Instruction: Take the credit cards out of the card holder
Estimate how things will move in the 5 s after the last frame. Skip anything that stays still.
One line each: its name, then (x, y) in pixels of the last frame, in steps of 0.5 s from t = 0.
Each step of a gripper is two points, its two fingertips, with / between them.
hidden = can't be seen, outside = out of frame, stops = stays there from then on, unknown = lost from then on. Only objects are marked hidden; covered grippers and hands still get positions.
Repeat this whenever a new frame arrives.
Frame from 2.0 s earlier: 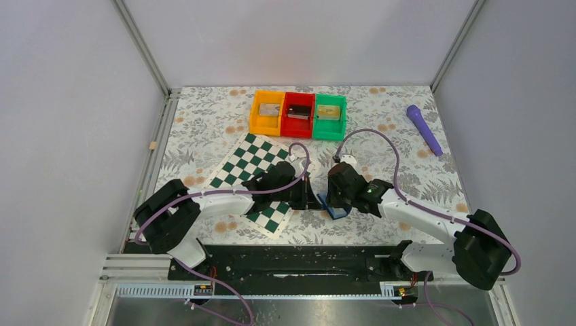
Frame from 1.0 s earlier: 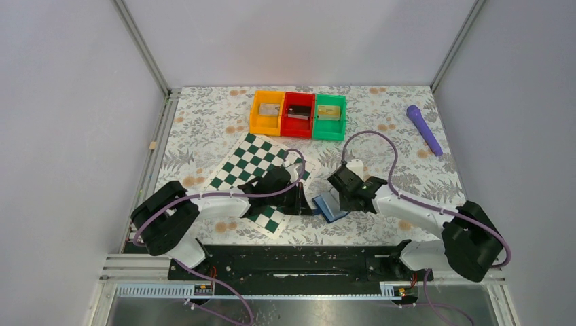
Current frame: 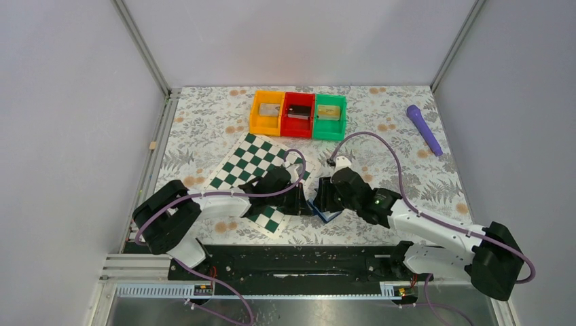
robot's left gripper: (312, 214)/(312, 214) (314, 208)/(314, 208) (314, 208)/(314, 208) (303, 218)/(303, 218) (296, 219)/(296, 219) (290, 218)/(290, 218) stops
robot's right gripper: (314, 202)/(323, 200) (320, 205)/(326, 204) (323, 200)/(335, 197) (329, 192)/(342, 190) (325, 199)/(339, 196) (330, 198)/(340, 198) (321, 202)/(331, 202) (321, 203)/(334, 203) (316, 206)/(326, 207) (314, 203)/(326, 205) (325, 203)/(340, 204)

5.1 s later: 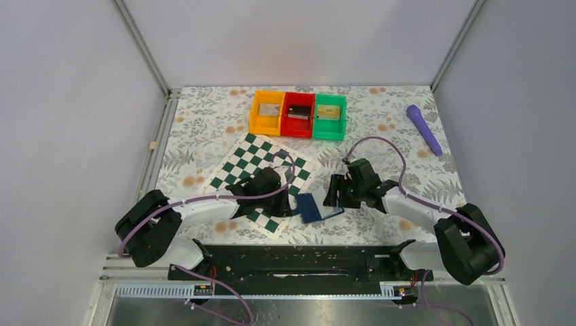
blue card holder: (320, 206) (318, 205) (318, 205) (314, 204) (320, 205) (324, 205) (328, 205) stops
robot's left gripper: (291, 214)/(291, 214) (292, 214)/(292, 214) (292, 214)/(292, 214) (295, 213)/(295, 213) (302, 214)/(302, 214) (305, 216)/(305, 216) (305, 216)/(305, 216) (299, 207)/(303, 208) (305, 209)/(310, 210) (310, 218)/(312, 219) (322, 211)/(324, 211)
robot's right gripper: (324, 204)/(338, 205) (322, 202)/(334, 202) (323, 204)/(335, 205) (319, 205)/(325, 206) (319, 205)/(325, 206) (319, 209)/(326, 211) (326, 194)/(339, 194) (335, 198)/(348, 197) (339, 207)/(349, 207) (347, 216)/(358, 217) (346, 199)/(356, 200)

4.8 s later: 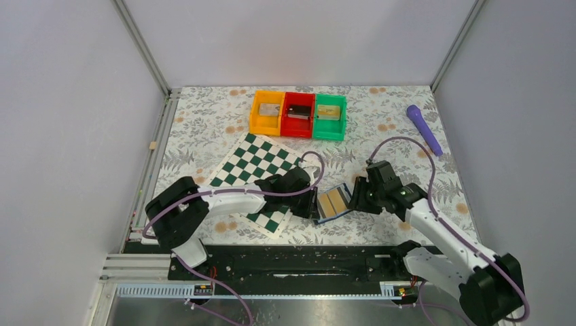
gold credit card: (326, 205) (326, 206) (326, 206) (326, 206) (327, 205) (329, 204) (337, 202) (336, 194) (334, 188) stops
robot's left gripper: (317, 217)/(319, 218) (321, 206)/(322, 206) (316, 209)/(317, 209) (316, 210)/(317, 210) (316, 210)/(317, 210) (316, 210)/(317, 210) (316, 210)/(317, 210) (313, 202)/(320, 204) (323, 198)/(328, 207) (326, 190)/(332, 202) (327, 194)/(332, 205)
robot's right gripper: (348, 207)/(359, 208) (332, 196)/(342, 196) (327, 199)/(336, 200) (328, 203)/(336, 204) (327, 205)/(333, 207) (331, 207)/(331, 207) (340, 203)/(340, 203) (346, 193)/(346, 193) (338, 185)/(338, 185) stops

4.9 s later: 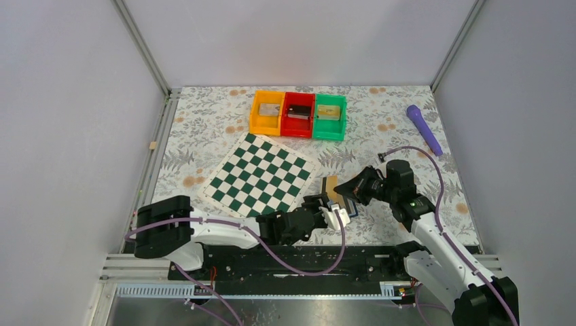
gold credit card: (330, 188) (332, 194) (328, 205) (323, 215) (320, 225) (321, 227) (319, 219) (317, 200) (314, 201) (308, 210) (307, 214)
robot's left gripper: (327, 194)/(333, 206) (328, 195)/(328, 195) (309, 175)/(309, 175) (309, 207)/(309, 207) (315, 220)/(315, 220) (318, 223)/(318, 223) (313, 208)/(316, 212) (315, 202)/(318, 207) (312, 201)/(312, 201) (302, 214)/(302, 214) (302, 217)/(302, 217)
robot's right gripper: (335, 189)/(335, 189) (334, 188)/(336, 190) (338, 178)/(344, 179) (333, 184)/(337, 180) (321, 207)/(323, 204) (316, 213)/(318, 211) (315, 202)/(315, 202) (323, 183)/(323, 183) (323, 184)/(324, 184) (318, 194)/(321, 191) (313, 203)/(315, 201)

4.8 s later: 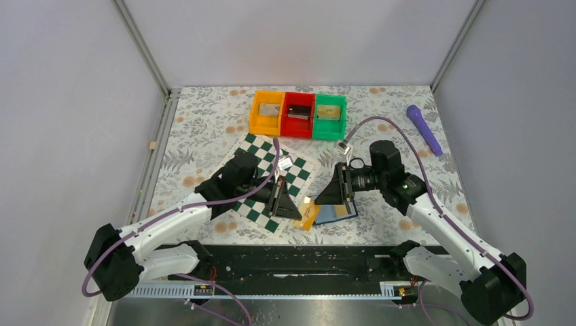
gold credit card: (307, 213) (307, 215) (307, 217) (307, 217) (315, 188) (325, 135) (330, 105) (330, 104) (328, 104) stops
robot's left gripper: (302, 217)/(302, 217) (302, 219)/(302, 219) (302, 220)/(302, 220) (302, 220)/(302, 220) (294, 208)/(303, 219) (253, 182)/(274, 196) (230, 179)/(256, 187) (234, 182)/(259, 192) stops
robot's right gripper: (315, 202)/(317, 199) (311, 203)/(312, 201) (310, 206)/(312, 203) (310, 208)/(310, 207) (313, 195)/(313, 195) (332, 119)/(332, 119) (338, 90)/(338, 90) (333, 102)/(333, 102) (329, 97)/(330, 97) (327, 96)/(333, 101) (336, 87)/(345, 93)

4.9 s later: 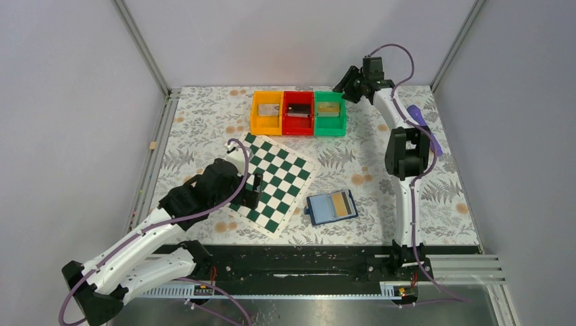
robot's left gripper: (235, 183)/(260, 193) (228, 183)/(255, 191) (272, 200)/(289, 205) (313, 205)/(324, 207) (324, 201)/(333, 202) (325, 203)/(334, 204) (327, 202)/(336, 203) stops
robot's right gripper: (334, 89)/(343, 95) (342, 101)/(351, 107) (344, 178)/(352, 181) (342, 197)/(347, 198) (345, 199)/(351, 201) (345, 200)/(351, 202) (344, 202)/(349, 203) stops

